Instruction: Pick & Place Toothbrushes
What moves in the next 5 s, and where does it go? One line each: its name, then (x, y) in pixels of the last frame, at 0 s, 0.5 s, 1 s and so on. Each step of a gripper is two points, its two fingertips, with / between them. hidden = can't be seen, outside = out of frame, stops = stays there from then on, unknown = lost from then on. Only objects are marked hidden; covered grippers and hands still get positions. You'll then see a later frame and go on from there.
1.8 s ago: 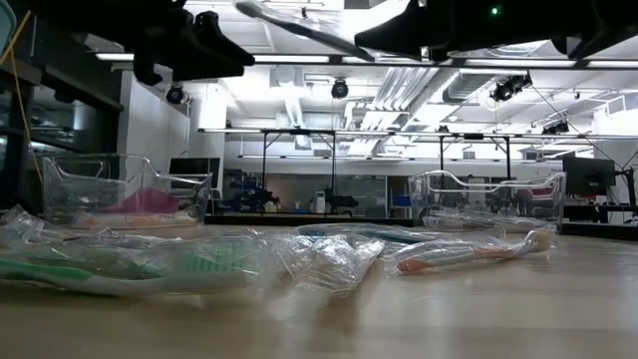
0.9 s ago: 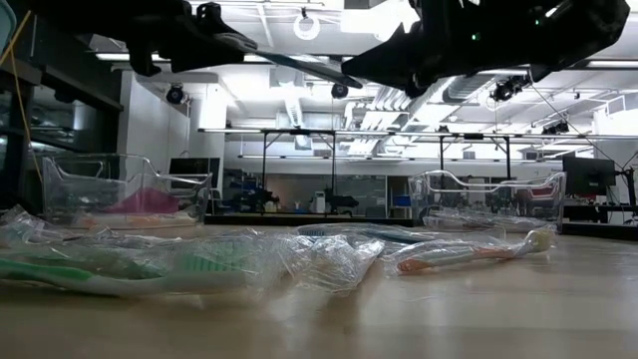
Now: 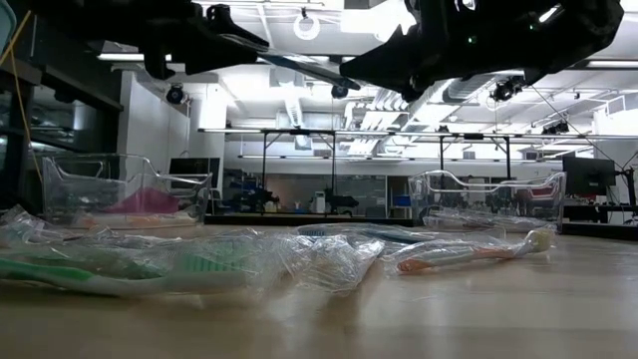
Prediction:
wrapped grey-blue toothbrush: (289, 62) (288, 54) (290, 26) (293, 6) (292, 5) (291, 12) (290, 23) (231, 34) (157, 38) hidden hidden
robot's left gripper: (268, 47)/(258, 55) (270, 41)/(263, 47) (263, 1)/(252, 5) outside outside outside outside (227, 2)/(226, 2) outside outside outside
robot's right gripper: (341, 70)/(341, 70) (340, 61)/(340, 61) (340, 42)/(340, 42) (340, 25)/(340, 25) (340, 27)/(340, 27) (339, 27)/(339, 27) (341, 27)/(339, 30) (344, 48)/(342, 64) (345, 49)/(346, 64) (349, 72)/(350, 88) (349, 74)/(350, 89)

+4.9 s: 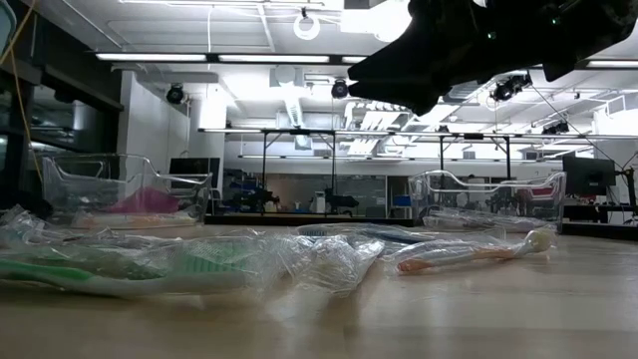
wrapped blue and white toothbrush: (384, 236) (384, 236) (384, 236) (384, 236) (384, 236) (384, 236) (384, 236) (383, 236) (376, 236) (375, 180) (372, 75)
robot's left gripper: outside outside outside outside outside (209, 46)/(189, 55) (261, 65)/(251, 73) (273, 96)/(262, 104) (271, 109)/(260, 116) (271, 109)/(260, 116) (285, 83)/(276, 89)
robot's right gripper: (349, 74)/(350, 89) (352, 82)/(352, 97) (352, 83)/(352, 97) (362, 122)/(364, 135) (391, 162)/(388, 175) (398, 167)/(392, 172) (406, 220)/(399, 216) (409, 249)/(402, 240) (397, 244)/(396, 241) (385, 199)/(385, 199) (380, 79)/(381, 80)

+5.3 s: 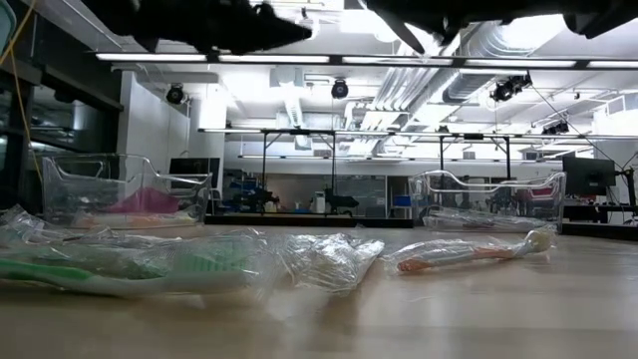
wrapped blue and white toothbrush: (371, 4) (355, 12) (341, 19) (338, 17) (338, 16) (336, 26) (331, 46) (278, 66) hidden hidden hidden
robot's left gripper: (310, 35)/(303, 35) outside outside outside outside outside (330, 13)/(329, 13) (285, 33)/(283, 33) (189, 39)/(187, 39) (53, 1)/outside outside
robot's right gripper: (368, 3)/(368, 4) (358, 12)/(357, 13) (339, 23)/(339, 24) (339, 25)/(339, 26) (339, 22)/(339, 23) (338, 30)/(338, 34) (350, 13)/(349, 35) outside/(397, 30) (412, 22)/(404, 53) (414, 32)/(407, 62) (415, 37)/(408, 66)

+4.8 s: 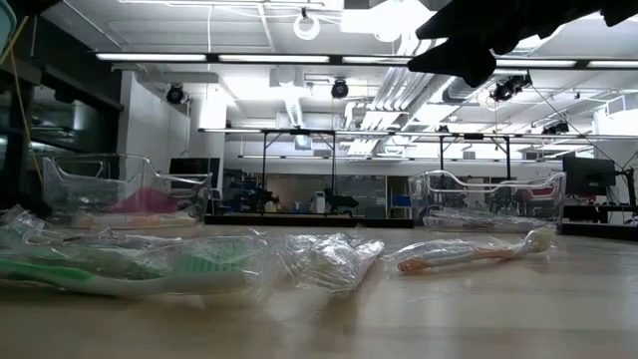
wrapped orange toothbrush: (473, 253) (473, 253) (473, 253) (473, 253) (473, 253) (473, 253) (473, 253) (474, 253) (481, 245) (490, 197) (454, 94)
toothbrush in crinkled clear wrapper: (331, 261) (331, 261) (331, 261) (331, 261) (331, 261) (331, 261) (331, 261) (329, 260) (323, 258) stops
robot's left gripper: outside outside outside outside (161, 38)/(136, 44) (253, 80)/(235, 88) (280, 106)/(266, 112) (276, 119)/(261, 126) (274, 119)/(258, 127) (278, 114)/(263, 122) (291, 95)/(280, 102)
robot's right gripper: (415, 37)/(408, 66) (419, 49)/(412, 75) (422, 56)/(415, 82) (437, 87)/(429, 108) (463, 118)/(448, 132) (503, 158)/(470, 167) (555, 250)/(490, 236) (540, 269)/(503, 256) (526, 265)/(524, 264) (558, 210)/(557, 210) (479, 104)/(479, 104)

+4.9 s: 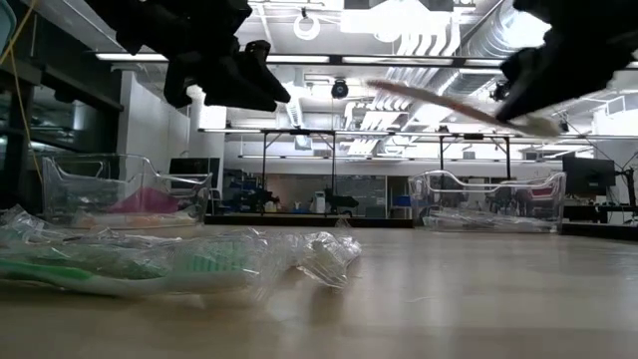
wrapped orange toothbrush: (463, 108) (418, 40) (369, 10) (335, 28) (334, 35) (308, 59) (268, 95) (212, 128) (163, 154) (148, 180) (164, 195)
robot's left gripper: (289, 99)/(276, 107) (325, 45)/(316, 51) outside outside outside (329, 13)/(328, 13) (299, 87)/(299, 88) (232, 113)/(233, 115) (184, 138)/(185, 140) (166, 165)/(167, 166) (165, 158)/(171, 165)
robot's right gripper: (498, 121)/(498, 121) (431, 24)/(430, 25) (371, 15)/(371, 15) (351, 51)/(351, 51) (351, 51)/(351, 51) (353, 45)/(352, 51) (375, 35)/(375, 56) (378, 47)/(378, 67) (378, 49)/(378, 68) (381, 56)/(380, 75) (382, 60)/(381, 79)

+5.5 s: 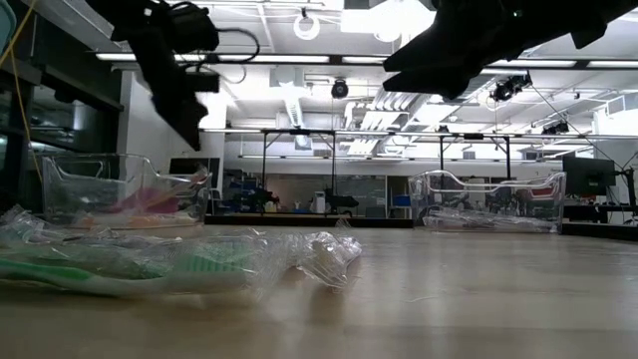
wrapped orange toothbrush: (164, 195) (164, 195) (164, 197) (160, 197) (156, 198) (155, 198) (154, 198) (153, 199) (151, 199) stops
robot's left gripper: (190, 144)/(196, 150) (213, 160)/(213, 161) (202, 180)/(202, 180) (188, 169)/(188, 169) (179, 178)/(179, 178) (164, 183)/(164, 183) (149, 185)/(148, 185) (151, 186)/(151, 186) (156, 198)/(156, 198) (164, 179)/(164, 179) (189, 168)/(189, 168)

